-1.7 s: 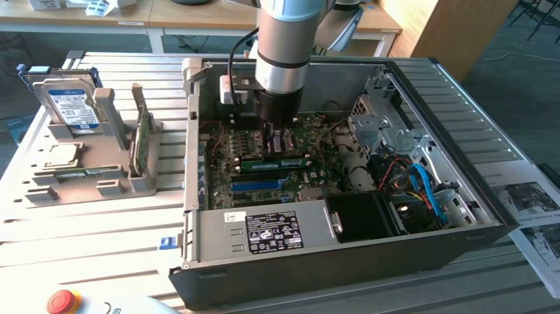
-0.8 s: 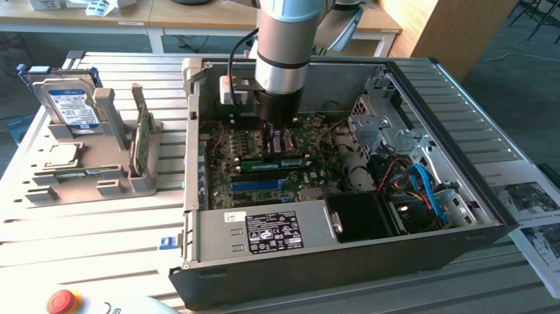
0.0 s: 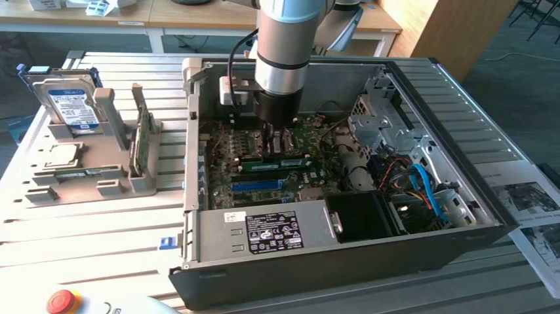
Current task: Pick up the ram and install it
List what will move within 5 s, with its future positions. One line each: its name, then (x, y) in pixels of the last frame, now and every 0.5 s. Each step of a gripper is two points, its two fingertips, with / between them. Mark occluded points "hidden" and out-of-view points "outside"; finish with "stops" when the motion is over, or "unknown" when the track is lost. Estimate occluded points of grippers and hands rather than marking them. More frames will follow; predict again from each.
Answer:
gripper: (268, 160)/(268, 160) (268, 160)/(268, 160) (268, 160)/(268, 160) (268, 159)/(268, 159) (268, 158)/(268, 158) (269, 156)/(269, 156) (269, 154)/(269, 154) (269, 152)/(269, 152) (270, 150)/(270, 150) (270, 148)/(270, 148) (270, 145)/(270, 145)

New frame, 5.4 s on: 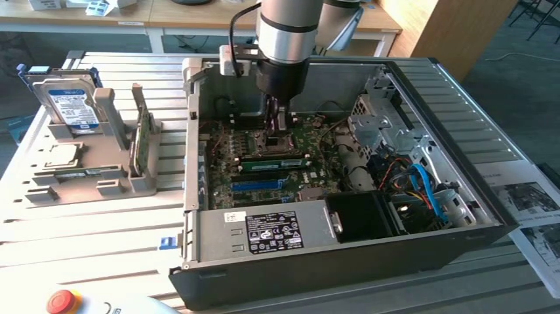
gripper: (271, 143)/(271, 143) (272, 140)/(272, 140) (272, 136)/(272, 137) (273, 134)/(273, 134) (273, 131)/(273, 131) (273, 128)/(273, 128) (274, 125)/(274, 125) stops

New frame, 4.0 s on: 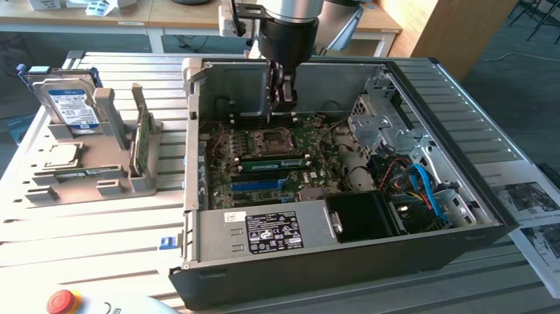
gripper: (275, 121)/(275, 121) (275, 121)/(275, 121) (275, 121)/(275, 121) (278, 121)/(278, 121) (281, 121)/(281, 121) (284, 121)/(284, 121) (287, 121)/(287, 121) stops

